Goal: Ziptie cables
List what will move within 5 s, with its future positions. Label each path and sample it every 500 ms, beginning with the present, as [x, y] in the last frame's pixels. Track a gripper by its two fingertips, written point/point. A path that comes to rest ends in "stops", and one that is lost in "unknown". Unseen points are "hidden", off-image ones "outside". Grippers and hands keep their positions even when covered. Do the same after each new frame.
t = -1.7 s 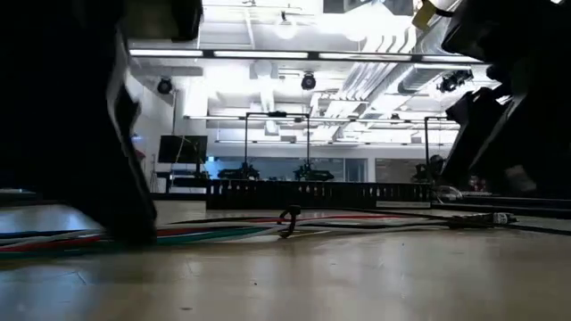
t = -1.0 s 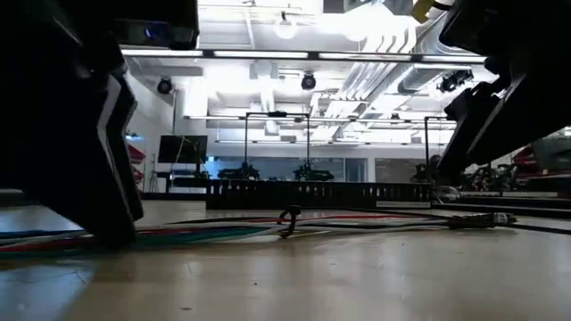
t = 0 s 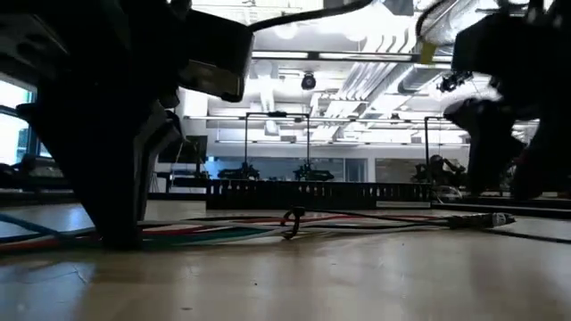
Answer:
zip-tied multicolored wire bundle: [254, 229] [253, 229] [246, 209] [239, 181] [254, 179] [261, 168] [251, 125] [241, 105] [263, 185] [266, 212] [260, 214]
left gripper: [121, 251]/[136, 236] [121, 250]/[132, 239] [141, 219]/[149, 212] [176, 175]/[182, 172] [211, 163]/[217, 161] [232, 136]/[236, 135] [216, 78]/[220, 76] [181, 49]/[187, 47] [209, 153]/[216, 150] [194, 166]/[204, 163] [260, 194]/[254, 189]
right gripper: [521, 198]/[474, 194] [490, 220]/[471, 214] [460, 197]/[452, 193] [430, 155]/[425, 154] [402, 157]/[398, 155] [384, 148]/[380, 146] [369, 96]/[365, 92] [370, 49]/[366, 43] [455, 150]/[449, 146] [481, 182]/[473, 178] [476, 183]/[469, 180]

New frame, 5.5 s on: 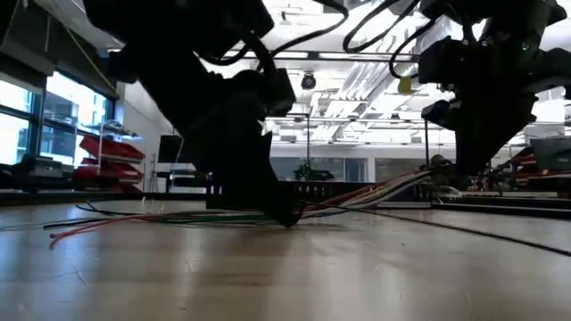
zip-tied multicolored wire bundle: [253, 214] [262, 199] [268, 186] [277, 167] [276, 140] [272, 141] [278, 156] [287, 165] [297, 175] [304, 189] [305, 194]
left gripper: [290, 227]/[277, 219] [289, 224]/[277, 218] [254, 224]/[246, 218] [211, 224]/[210, 218] [183, 182]/[187, 179] [187, 160]/[192, 158] [199, 171]/[204, 169] [209, 182]/[214, 180] [219, 193]/[224, 191] [203, 196]/[208, 194] [190, 193]/[194, 191]
right gripper: [468, 178]/[461, 175] [461, 135]/[457, 129] [469, 131]/[464, 127] [475, 119]/[470, 115] [451, 104]/[446, 100] [418, 125]/[414, 121] [414, 151]/[410, 148] [423, 166]/[420, 163] [433, 182]/[429, 179] [439, 189]/[436, 187] [434, 190]/[431, 188]

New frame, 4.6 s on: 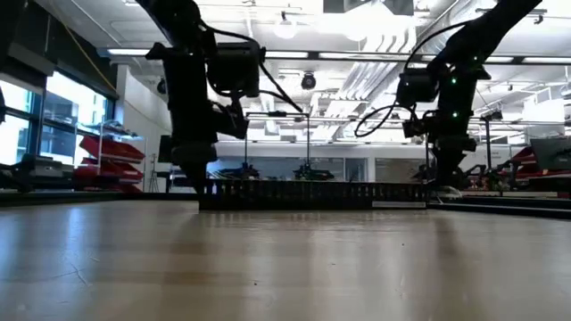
zip-tied multicolored wire bundle: [305, 192] [305, 195] [307, 197] [309, 202] [308, 202] [308, 202] [308, 202] [310, 202] [311, 202] [324, 205] [352, 210]
black slotted cable duct: [313, 195] [312, 195] [311, 195] [310, 195] [309, 195] [309, 195] [309, 195] [310, 195] [311, 195] [319, 196] [335, 199]
left gripper: [200, 196]/[204, 194] [187, 192]/[192, 191] [168, 187]/[173, 187] [150, 176]/[157, 177] [153, 134]/[150, 134] [207, 98]/[190, 96] [242, 102]/[230, 103] [245, 105]/[233, 105] [249, 107]/[237, 108] [253, 106]/[240, 108] [257, 103]/[244, 107]
right gripper: [441, 191]/[437, 188] [433, 190]/[429, 187] [430, 190]/[426, 187] [429, 188]/[423, 186] [409, 166]/[405, 163] [378, 150]/[371, 148] [371, 162]/[359, 161] [368, 176]/[358, 173] [365, 190]/[358, 185] [358, 196]/[351, 190] [349, 187]/[337, 183]

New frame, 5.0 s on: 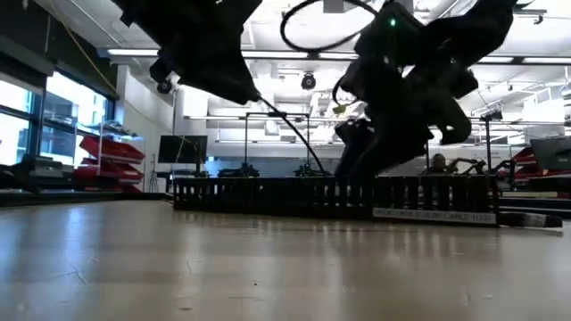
zip-tied multicolored wire bundle: [352, 210] [352, 210] [349, 211] [342, 211] [335, 211] stops
black slotted cable duct: [335, 199] [335, 199] [333, 199] [328, 199] [323, 199] stops
left gripper: [256, 101]/[244, 104] [265, 142]/[257, 143] [263, 155]/[258, 155] [253, 143]/[248, 143] [243, 131]/[238, 131] [244, 127]/[239, 127] [257, 115]/[252, 118] [258, 114]/[253, 116] [262, 110]/[257, 112] stops
right gripper: [347, 190]/[335, 185] [384, 152]/[378, 148] [407, 139]/[402, 135] [419, 148]/[409, 144] [430, 156]/[416, 154] [457, 197]/[436, 193] [439, 201]/[424, 196] [428, 201]/[415, 196] [432, 201]/[423, 196] [419, 199]/[413, 196] [386, 192]/[382, 188]

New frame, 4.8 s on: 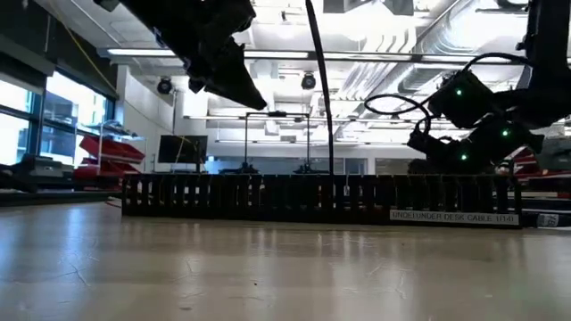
zip-tied multicolored wire bundle: [334, 211] [334, 211] [334, 211] [334, 211] [332, 211] [294, 208] [250, 207] [224, 208] [223, 208] [223, 208] [186, 207]
black slotted cable duct: [321, 199] [321, 199] [321, 199] [321, 199] [320, 199] [282, 196] [238, 196] [212, 196] [211, 196] [211, 196] [171, 195]
long black duct cover: hidden hidden [399, 167] [404, 128] [410, 116] stops
left gripper: [265, 107]/[260, 110] [257, 113]/[251, 115] [244, 127]/[237, 128] [219, 167]/[209, 162] [209, 188]/[209, 180] [166, 202]/[172, 194] [127, 202]/[137, 195] [139, 182]/[149, 177] [209, 156]/[216, 152] [216, 202]/[223, 193] [175, 197]/[184, 190]
right gripper: [397, 197]/[393, 193] [364, 183]/[360, 178] [335, 163]/[332, 157] [327, 123]/[325, 117] [330, 111]/[328, 105] [332, 111]/[330, 105] [335, 113]/[332, 107] stops

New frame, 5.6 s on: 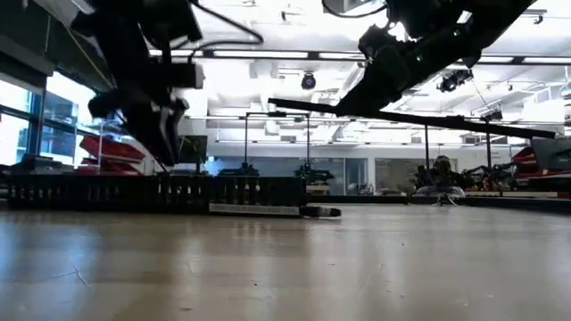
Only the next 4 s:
long black duct cover: [412, 119] [418, 119] [419, 120] [419, 120] [419, 120] [429, 126] [440, 145] [446, 157] [448, 183]
left gripper: [168, 167]/[176, 163] [258, 124]/[261, 120] [275, 190]/[285, 184] [290, 202]/[294, 197] [301, 198]/[304, 194] [298, 200]/[300, 197] stops
right gripper: [336, 115]/[334, 109] [342, 117]/[339, 111] [344, 121]/[343, 115] [344, 121]/[343, 115] [344, 121]/[343, 115] [354, 132]/[352, 126] [378, 157]/[375, 151] [375, 167]/[372, 160] [375, 188]/[372, 182]

